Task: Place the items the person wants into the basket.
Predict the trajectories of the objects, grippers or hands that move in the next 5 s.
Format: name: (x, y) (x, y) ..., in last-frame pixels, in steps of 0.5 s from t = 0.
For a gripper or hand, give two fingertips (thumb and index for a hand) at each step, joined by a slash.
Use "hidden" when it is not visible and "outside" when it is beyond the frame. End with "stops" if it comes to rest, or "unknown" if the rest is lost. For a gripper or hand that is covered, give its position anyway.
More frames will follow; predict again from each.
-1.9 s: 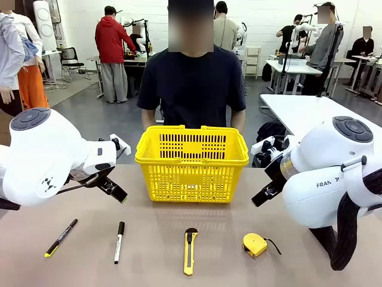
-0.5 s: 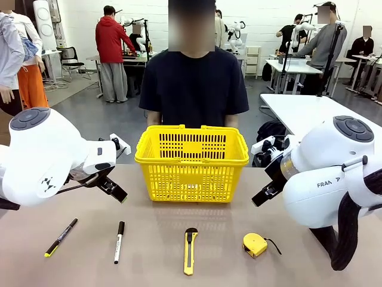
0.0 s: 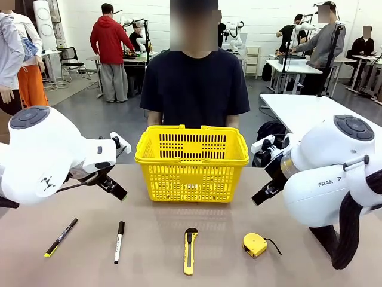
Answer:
hand on the right: outside outside outside outside outside outside outside outside (209, 118)/(207, 123) (203, 102)/(204, 107) (198, 145)/(195, 155)
robot's left gripper: (123, 198)/(104, 184) (104, 125)/(84, 103) (93, 90)/(72, 64) (96, 90)/(75, 65) (46, 75)/(41, 72) outside outside outside stops
robot's right gripper: (275, 188)/(255, 201) (309, 118)/(285, 137) (334, 62)/(305, 86) (335, 71)/(307, 93) (373, 102)/(365, 100) outside outside outside stops

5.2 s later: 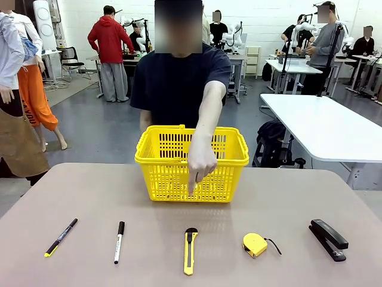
hand on the right: (198, 181)/(190, 195) (198, 178)/(190, 193) (198, 179)/(189, 195) (200, 176)/(192, 191) (201, 172)/(192, 187) (202, 169)/(193, 183) (203, 168)/(194, 182) (204, 168)/(195, 183) (206, 166)/(197, 181) (208, 163)/(200, 178) (210, 160)/(202, 175)
robot's left gripper: outside outside outside (81, 132)/(62, 121) (138, 183)/(107, 168) (165, 189)/(133, 178) (165, 190)/(134, 180) (170, 193)/(138, 182) (191, 218)/(160, 205) (197, 240)/(165, 230) (202, 246)/(170, 240)

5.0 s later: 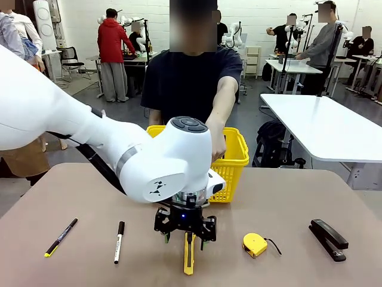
yellow utility knife: (190, 251) (190, 251) (190, 251) (190, 251) (190, 251) (190, 252) (190, 252) (187, 219) (171, 145) (171, 139) (170, 135)
hand on the right: (210, 160)/(202, 175) (211, 144)/(204, 156) (209, 122)/(207, 129) outside outside outside outside outside outside outside outside
robot's left gripper: (202, 246)/(170, 240) (209, 251)/(177, 245) (205, 253)/(174, 248) (204, 253)/(172, 248) (197, 257)/(178, 254) (197, 255)/(183, 253) (194, 255)/(185, 253) (191, 221)/(182, 219) (172, 148)/(162, 145) (172, 143)/(163, 139) (172, 142)/(163, 138)

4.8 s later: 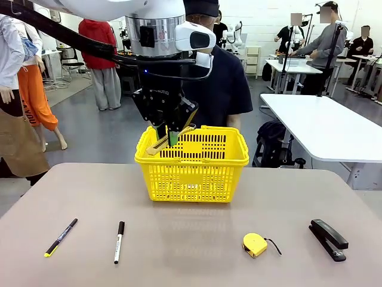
yellow utility knife: (171, 139) (168, 129) (167, 146) (175, 146) (179, 147) (178, 150) (179, 153) (182, 166) (183, 188) stops
robot's left gripper: (172, 143)/(163, 139) (167, 133)/(161, 129) (165, 150)/(161, 146) (176, 149)/(172, 145) (175, 149)/(172, 144) (175, 151)/(171, 146) (175, 158)/(172, 154) (183, 159)/(172, 146) (183, 158)/(173, 146) (182, 154)/(170, 141) (155, 121)/(134, 108)

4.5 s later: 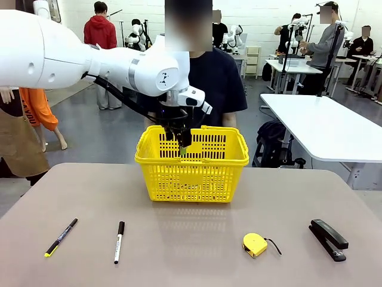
robot's left gripper: (182, 154)/(170, 141) (155, 121)/(134, 108) (98, 140)/(69, 124) (88, 147)/(58, 133) (90, 147)/(60, 133) (90, 147)/(60, 133) (90, 147)/(60, 133) (85, 136)/(56, 124) outside outside outside

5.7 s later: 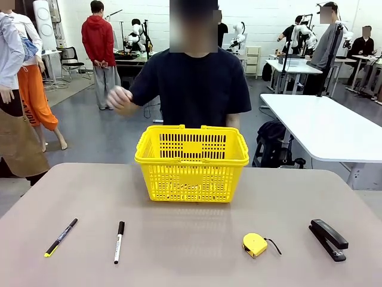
hand on the left: (131, 97)/(124, 105) (72, 158)/(66, 176) (71, 163)/(65, 182) (69, 167)/(63, 188) (72, 165)/(67, 186) (77, 160)/(72, 180) (83, 156)/(76, 176) (86, 154)/(79, 174) (87, 153)/(81, 173) stops
robot's left gripper: outside outside outside outside outside (40, 181)/(9, 172) (52, 187)/(22, 180) (53, 186)/(23, 178) (69, 202)/(41, 191) (79, 208)/(52, 198) (78, 216)/(52, 208)

